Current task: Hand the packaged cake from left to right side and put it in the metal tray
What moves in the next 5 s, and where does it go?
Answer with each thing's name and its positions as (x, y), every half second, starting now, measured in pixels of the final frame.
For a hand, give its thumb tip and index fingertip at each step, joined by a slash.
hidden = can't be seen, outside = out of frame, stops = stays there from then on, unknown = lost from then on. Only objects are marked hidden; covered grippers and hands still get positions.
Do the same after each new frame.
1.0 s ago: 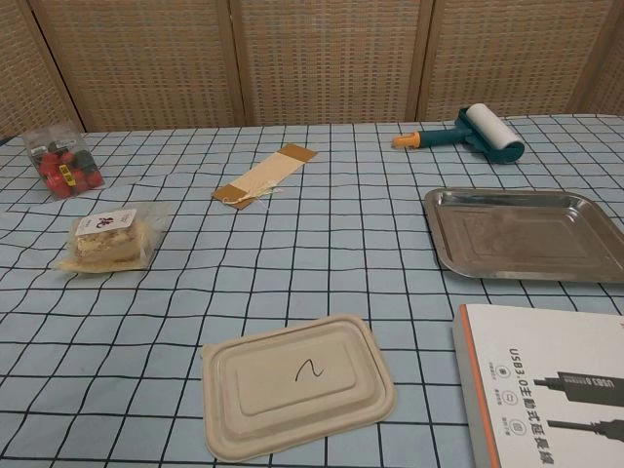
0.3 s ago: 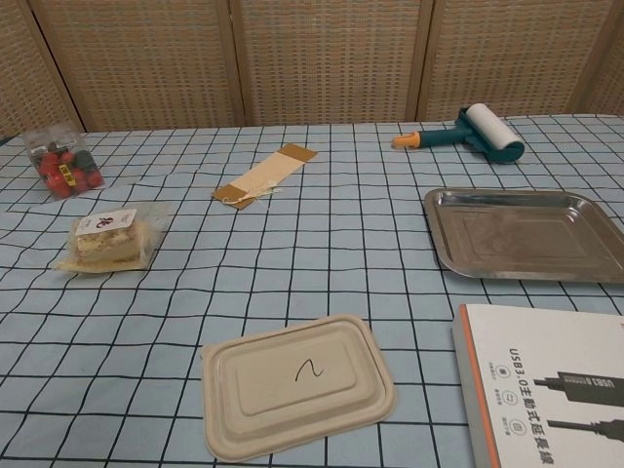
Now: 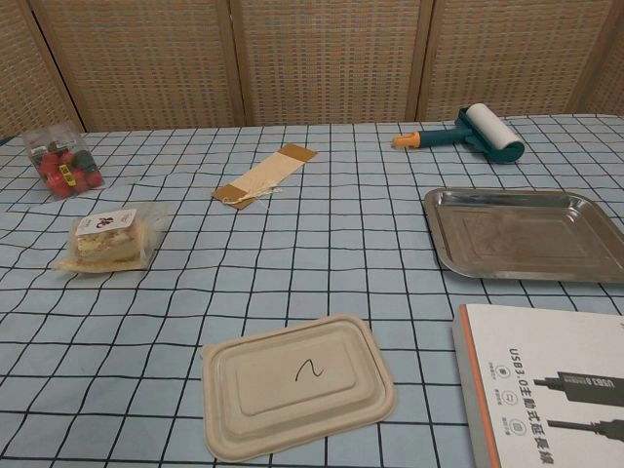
packaged cake in clear bag: (112, 238) (112, 238) (112, 238) (145, 214) (246, 185) (355, 197) (381, 225) stops
left robot hand: outside (0, 229)/(40, 142) (79, 268)/(120, 191) (120, 235)/(142, 182) (221, 202)/(235, 157) (330, 208)/(355, 147) (275, 214)/(312, 122) (54, 176)/(96, 62) outside outside outside
right robot hand: outside outside outside outside outside outside outside outside outside (473, 241)/(424, 134) (396, 255)/(361, 167)

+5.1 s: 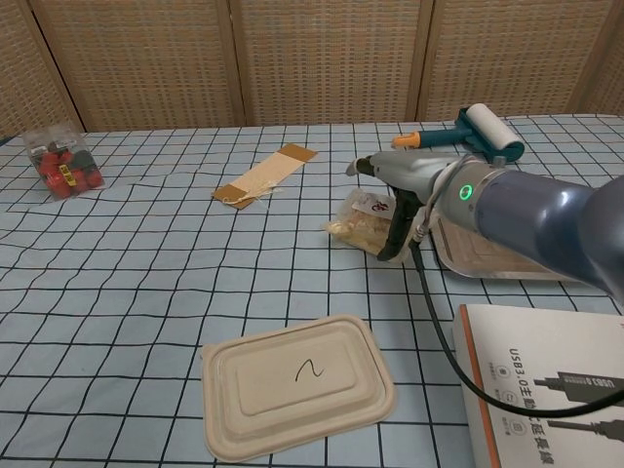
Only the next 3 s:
packaged cake in clear bag: (381, 225) (382, 230) (400, 223) (481, 163) (537, 201) (520, 222) (520, 222)
right robot hand: (380, 258)/(348, 174) (377, 269)/(352, 203) (384, 247)/(370, 193) (461, 187)/(448, 131) (529, 219)/(514, 162) (543, 224)/(516, 146) (565, 214)/(530, 109)

